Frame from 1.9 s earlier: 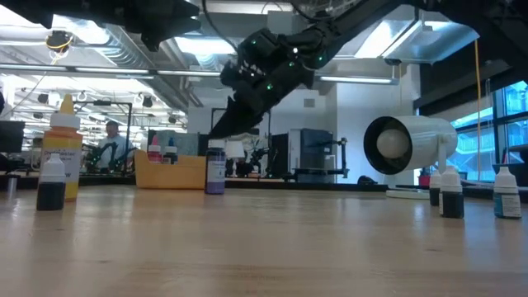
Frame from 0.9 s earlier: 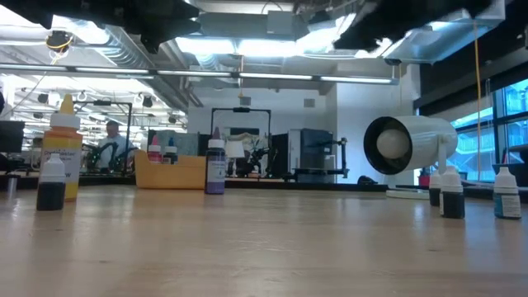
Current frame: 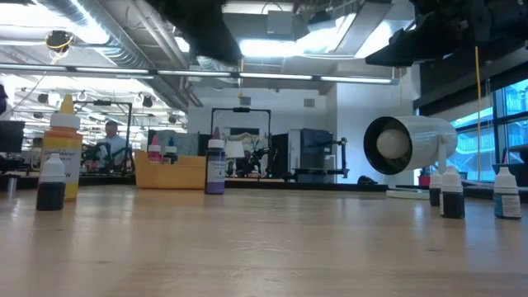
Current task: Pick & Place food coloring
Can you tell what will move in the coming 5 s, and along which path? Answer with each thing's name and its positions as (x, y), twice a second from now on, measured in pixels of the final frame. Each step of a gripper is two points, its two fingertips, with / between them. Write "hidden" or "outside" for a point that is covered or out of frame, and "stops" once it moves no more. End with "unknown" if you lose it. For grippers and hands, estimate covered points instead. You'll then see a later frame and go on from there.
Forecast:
purple food coloring bottle: (215, 163) (215, 163) (215, 163) (215, 163) (215, 163) (215, 163) (215, 163) (217, 139) (201, 136) (193, 148) (191, 154)
robot's left gripper: (239, 65)/(241, 57) (261, 106)/(268, 102) (234, 128)/(245, 124) (221, 135)/(233, 130) (216, 152)/(226, 149) (209, 151)/(219, 149) (212, 150)/(217, 149) (213, 132)/(220, 130) (195, 121)/(203, 121) (188, 139)/(196, 140) (185, 145)/(193, 147)
robot's right gripper: (376, 58)/(366, 62) (376, 58)/(366, 62) (376, 60)/(366, 63) (373, 71)/(363, 73) stops

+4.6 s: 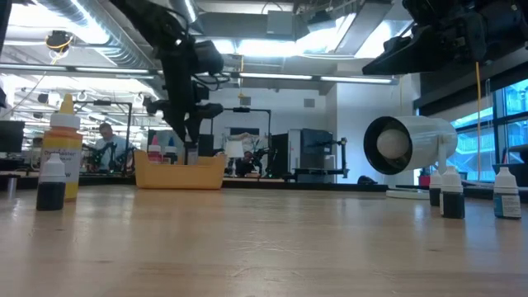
robot's left gripper: (187, 141)/(195, 143) (185, 146)/(193, 147) (185, 146)/(193, 147) (184, 146)/(193, 147) (182, 145)/(195, 147) (188, 131)/(199, 134) (198, 124)/(208, 124) (179, 135)/(188, 136) (175, 138)/(183, 140) (171, 140)/(179, 141) (175, 159)/(183, 161)
robot's right gripper: (373, 72)/(363, 73) (373, 72)/(363, 73) (373, 72)/(363, 73) (373, 72)/(363, 74) (373, 72)/(363, 73) (373, 72)/(363, 73) (376, 77)/(365, 78) (373, 96)/(365, 93) (366, 93)/(360, 90) (359, 94)/(356, 88) (356, 92)/(355, 87)

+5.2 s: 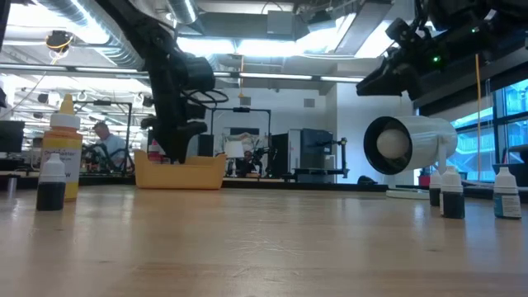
purple food coloring bottle: hidden hidden hidden hidden hidden hidden (196, 138) (209, 138) (229, 139) (235, 158) (241, 176)
robot's left gripper: (175, 161)/(182, 163) (171, 160)/(183, 164) (168, 162)/(182, 166) (164, 174)/(176, 180) (164, 176)/(174, 180) (165, 175)/(172, 179) (179, 148)/(185, 150) (210, 131)/(206, 135) (229, 134)/(219, 138) (240, 168)/(228, 171) (242, 181)/(229, 185)

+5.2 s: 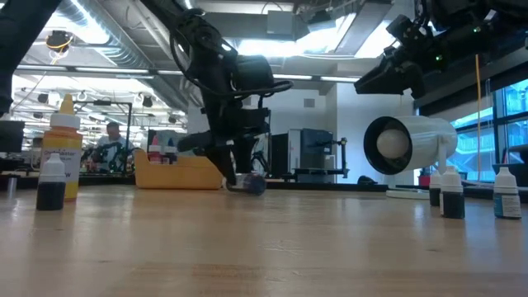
robot's left gripper: (246, 179)/(234, 183) (246, 179)/(237, 183) (245, 179)/(238, 182) (246, 178)/(237, 183) (261, 143)/(254, 141) (265, 146)/(260, 141) (241, 179)/(242, 178) (230, 185)/(233, 186) (240, 193)/(243, 195) stops

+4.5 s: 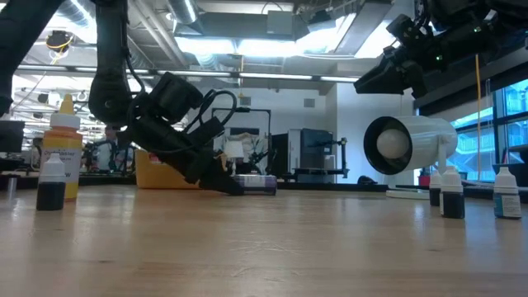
purple food coloring bottle: (246, 185) (246, 184) (245, 165) (225, 137) (185, 126) (157, 137) (153, 152) (154, 159) stops
robot's left gripper: (239, 193)/(243, 195) (239, 193)/(242, 196) (240, 179)/(243, 180) (214, 143)/(216, 146) (169, 109)/(171, 110) (142, 133)/(141, 134) (147, 141)/(141, 142) (156, 153)/(149, 154) stops

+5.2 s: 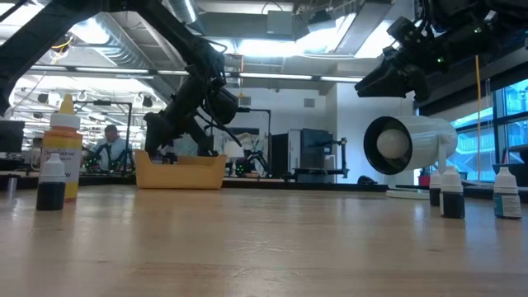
robot's left gripper: (152, 153)/(145, 154) (147, 142)/(138, 144) (193, 117)/(194, 110) (242, 85)/(240, 74) (248, 65)/(244, 56) (248, 67)/(244, 57) stops
robot's right gripper: (357, 95)/(355, 89) (357, 95)/(355, 89) (357, 95)/(355, 89) (357, 86)/(353, 84) (354, 60)/(352, 65) (388, 95)/(372, 110) (417, 139)/(412, 150) (432, 181)/(426, 183) (431, 184)/(428, 185) stops

